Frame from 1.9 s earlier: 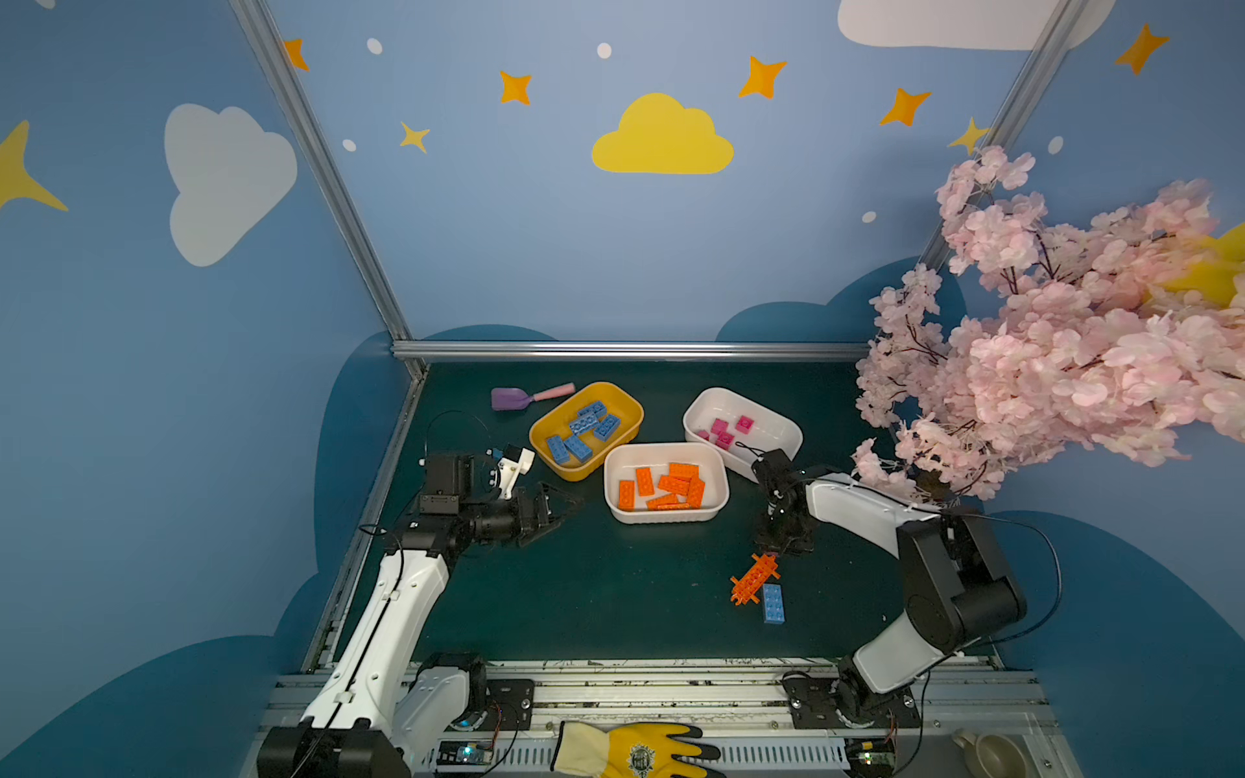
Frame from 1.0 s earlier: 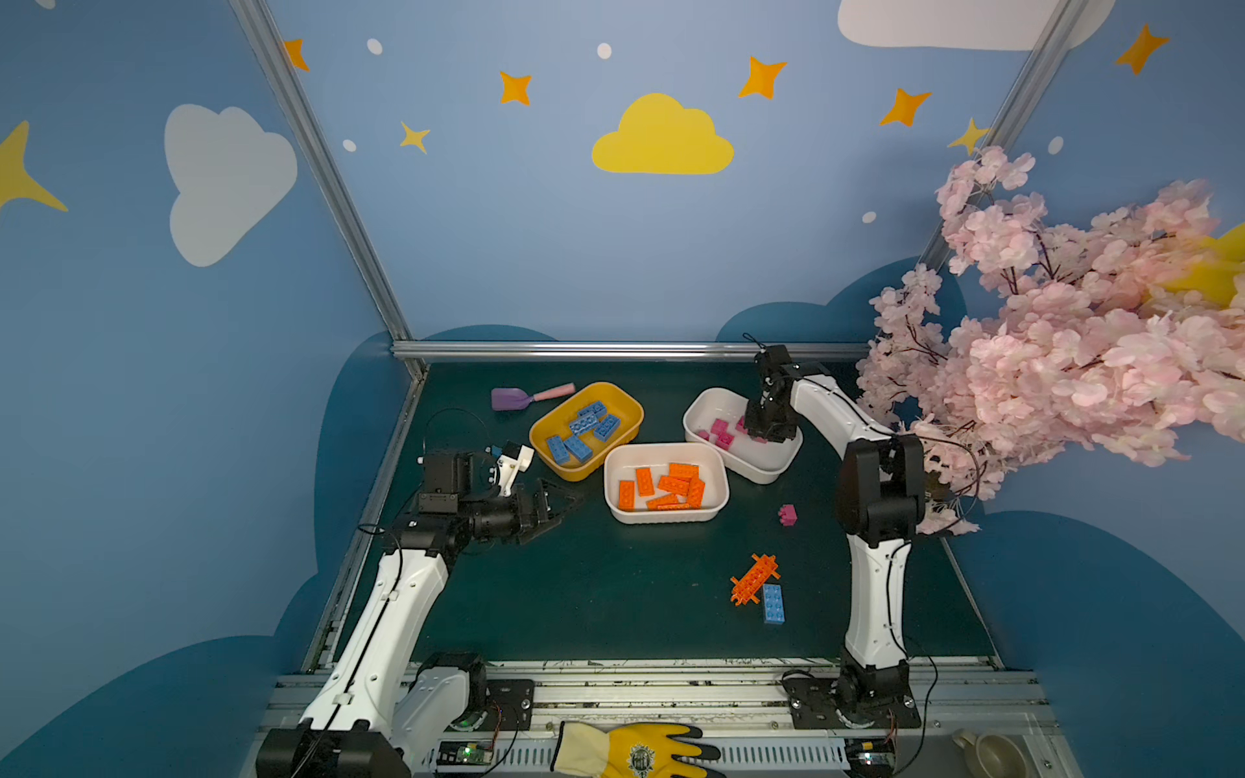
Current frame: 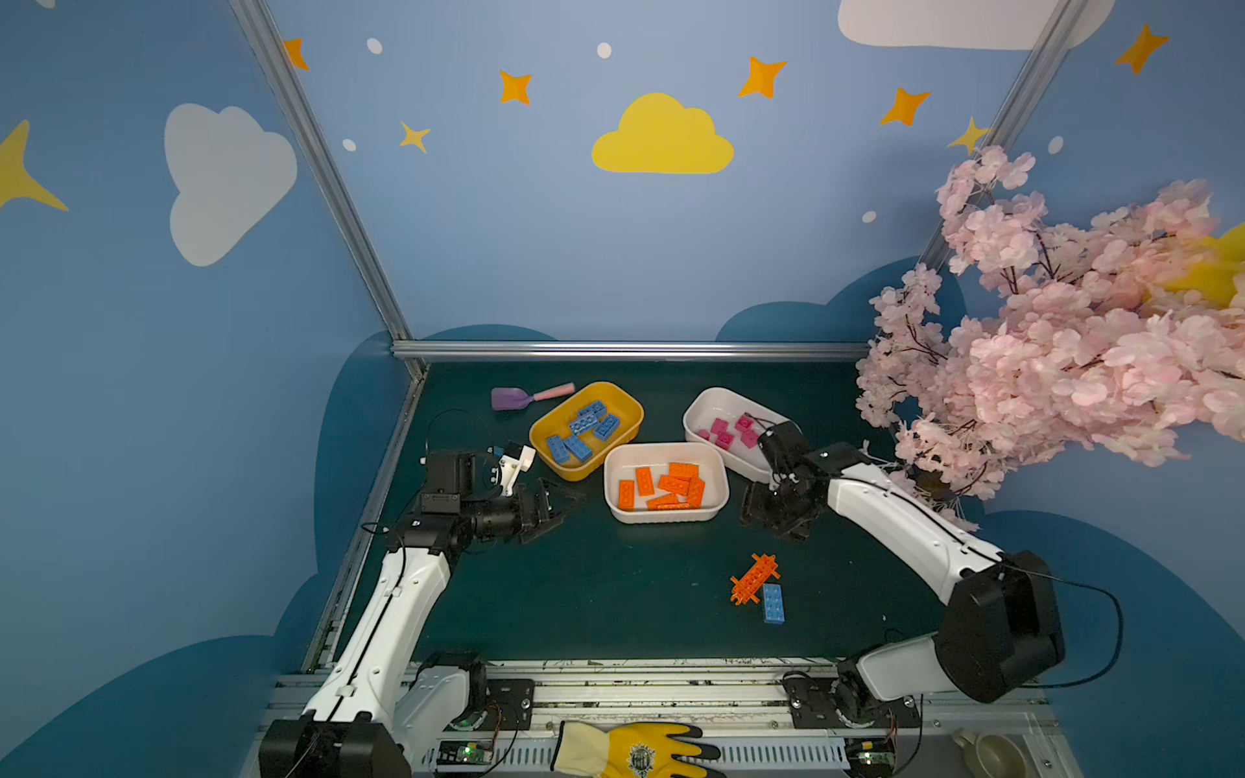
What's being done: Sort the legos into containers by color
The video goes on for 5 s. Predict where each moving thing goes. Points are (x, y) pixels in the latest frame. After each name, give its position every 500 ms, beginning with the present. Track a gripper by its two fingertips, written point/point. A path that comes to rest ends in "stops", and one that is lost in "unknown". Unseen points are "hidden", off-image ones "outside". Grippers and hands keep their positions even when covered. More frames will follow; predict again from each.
long orange lego piece with pegs: (755, 578) (755, 578) (755, 578) (753, 576) (755, 564) (702, 486) (679, 490) stops
robot's left gripper: (563, 516)/(584, 500) (563, 521)/(584, 507) (563, 525)/(584, 511) (563, 526)/(584, 512) (563, 529)/(583, 515) (563, 521)/(583, 508) (563, 519)/(583, 505) (565, 525)/(584, 510) (569, 528)/(588, 514) (569, 535)/(588, 522) (568, 541)/(588, 526)
robot's right gripper: (742, 521)/(775, 534) (739, 580)/(767, 600) (741, 574)/(763, 591) (743, 571)/(761, 585) (747, 555)/(761, 564) (694, 476)/(706, 485) (675, 483)/(685, 494) (688, 477)/(707, 499) (765, 559)/(796, 583) (758, 588)/(791, 604) (762, 604)/(779, 613)

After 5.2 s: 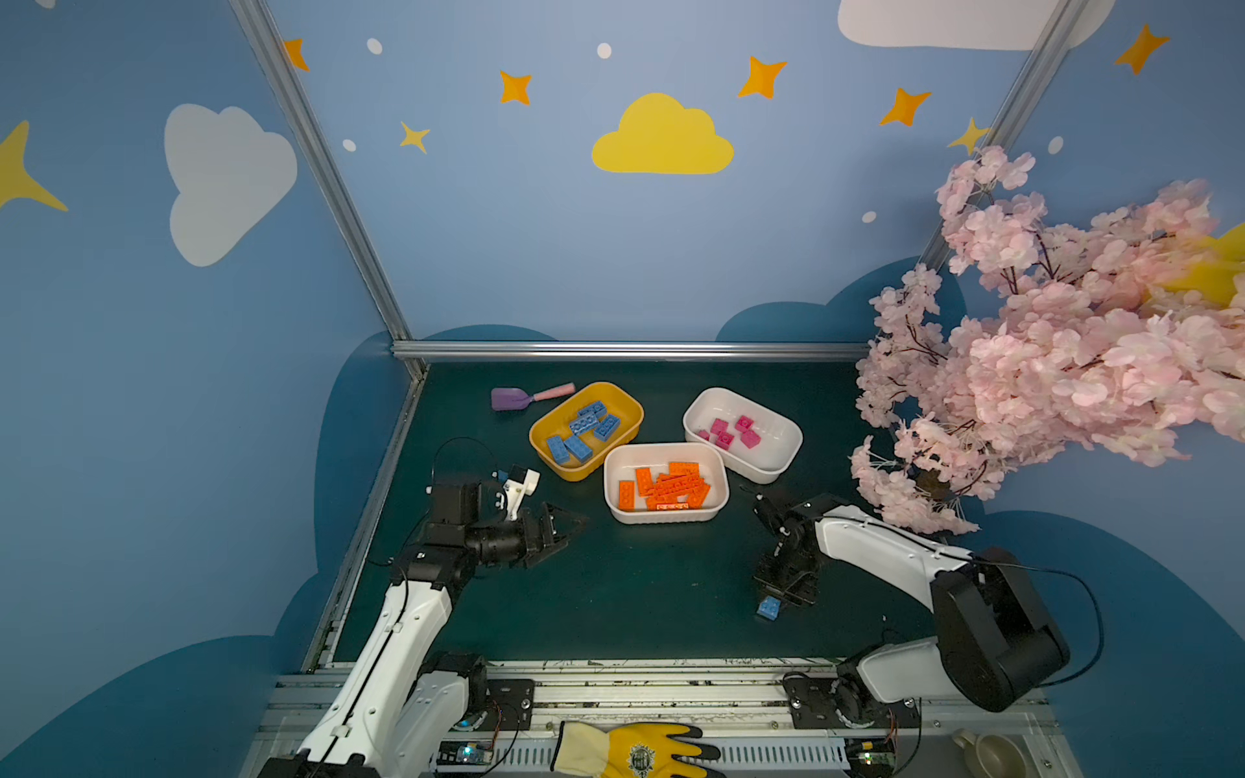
blue lego brick: (772, 601) (719, 495) (633, 436) (586, 430) (579, 434) stops
small pink lego brick: hidden (788, 515) (788, 515) hidden hidden (788, 515) (788, 515) (788, 515) (796, 510) (783, 483) (771, 456)
robot's left gripper: (568, 539)/(589, 523) (565, 523)/(587, 509) stops
robot's right gripper: (760, 601)/(775, 608) (706, 484)/(721, 488) (619, 429)/(631, 431) (574, 428)/(585, 429) (592, 431)/(616, 433) (730, 465)/(764, 463) (781, 509)/(812, 510) (777, 521)/(793, 523) (786, 512)/(797, 513) (771, 427)/(781, 429) (761, 437)/(782, 442)

